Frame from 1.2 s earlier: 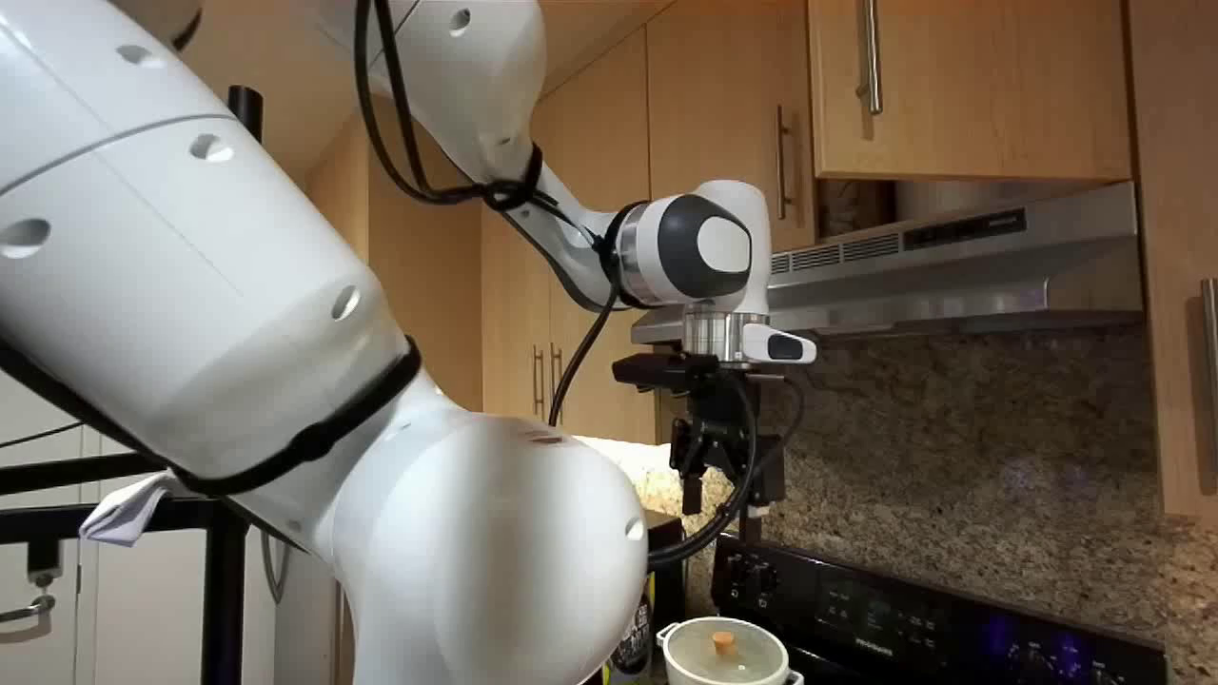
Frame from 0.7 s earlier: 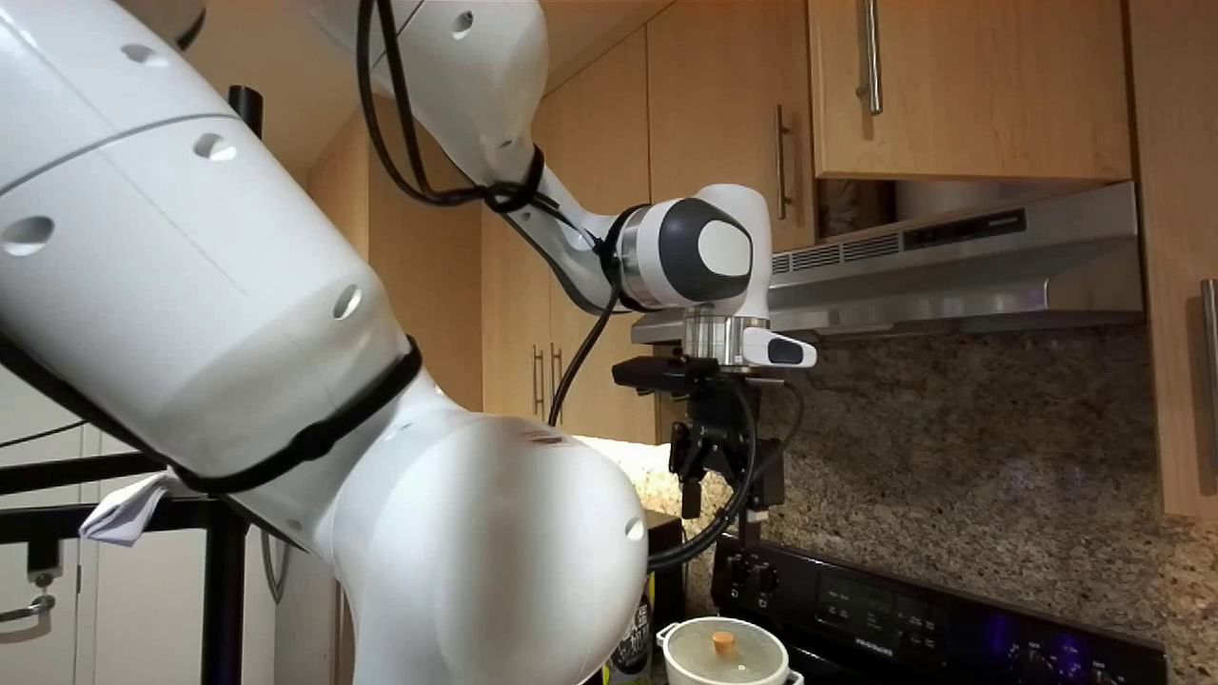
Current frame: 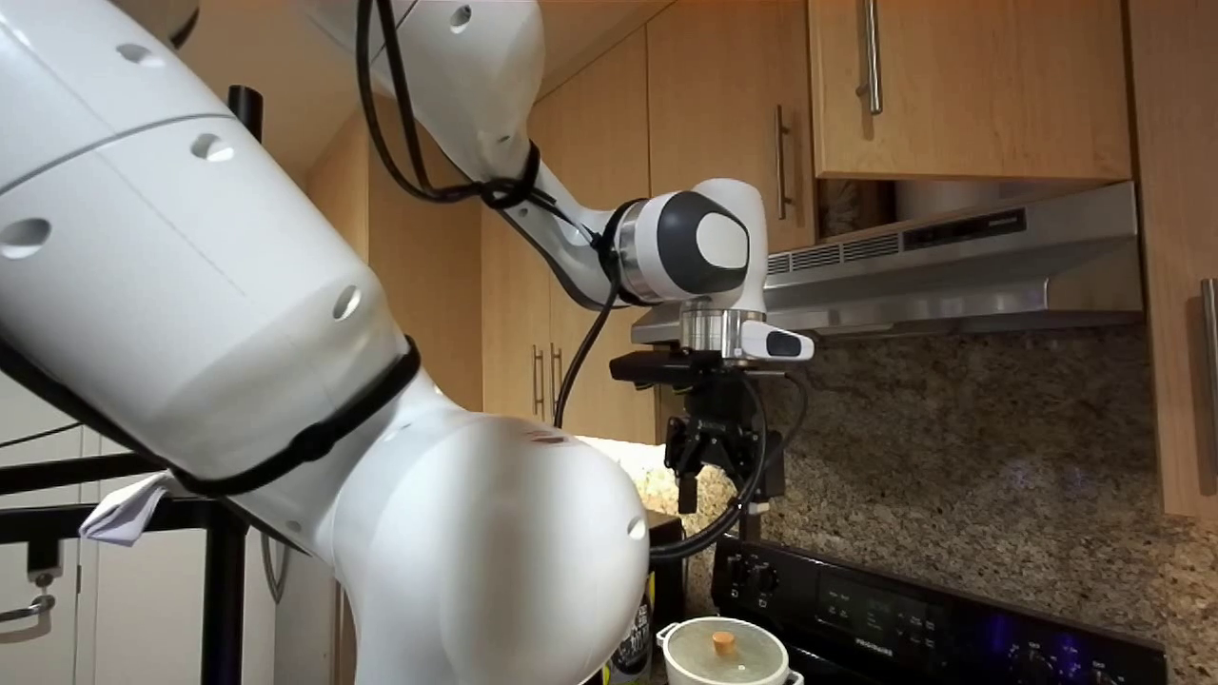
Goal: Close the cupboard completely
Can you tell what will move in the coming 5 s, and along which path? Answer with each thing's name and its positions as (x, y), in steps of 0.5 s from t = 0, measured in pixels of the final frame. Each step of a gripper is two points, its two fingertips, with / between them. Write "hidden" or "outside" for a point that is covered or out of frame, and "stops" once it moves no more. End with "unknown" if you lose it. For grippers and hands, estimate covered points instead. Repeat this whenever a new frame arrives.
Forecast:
gripper: (749, 539)/(692, 516) (713, 496)/(651, 485) (704, 444)/(643, 445) (715, 385)/(654, 393) (781, 297)/(707, 319) (835, 194)/(750, 233) (917, 74)/(826, 131) (918, 69)/(833, 114) (902, 68)/(827, 101) (889, 77)/(817, 107) (883, 80)/(812, 111)

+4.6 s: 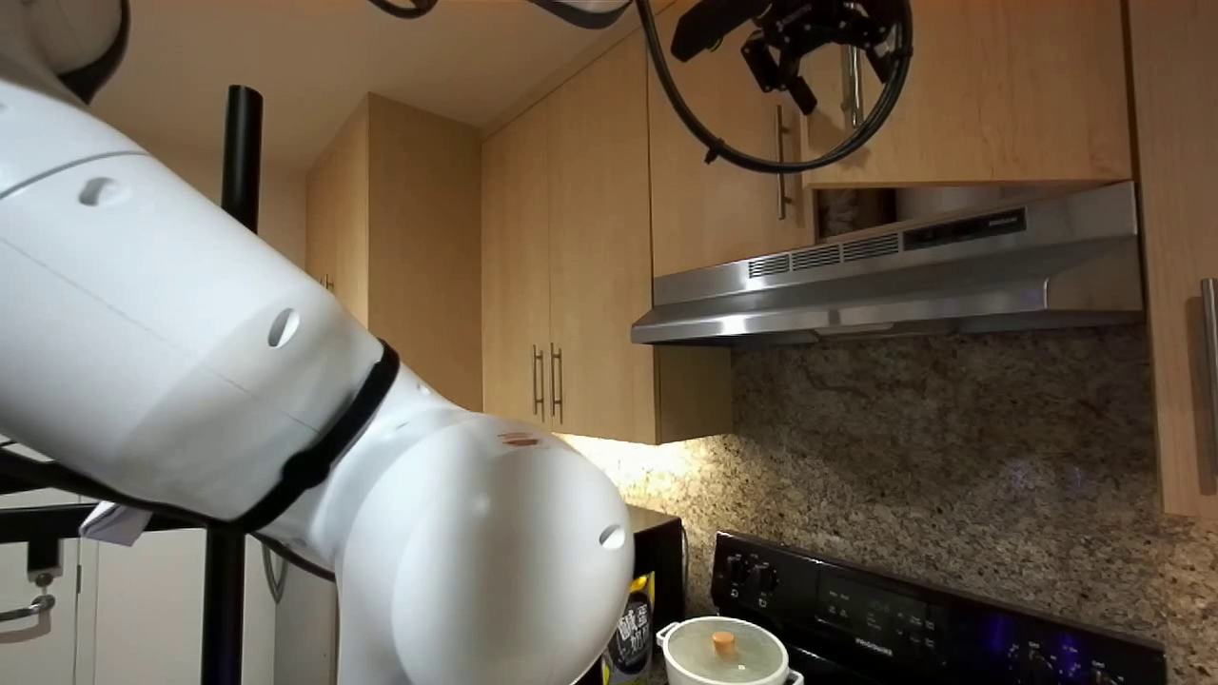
gripper: (886, 79)/(815, 109) (883, 81)/(812, 112) (882, 86)/(810, 117) (887, 94)/(816, 124) (886, 108)/(819, 136) (866, 129)/(803, 153) (851, 144)/(790, 166) (858, 157)/(796, 177) (861, 163)/(799, 183) (857, 184)/(797, 202) (857, 183)/(797, 201)

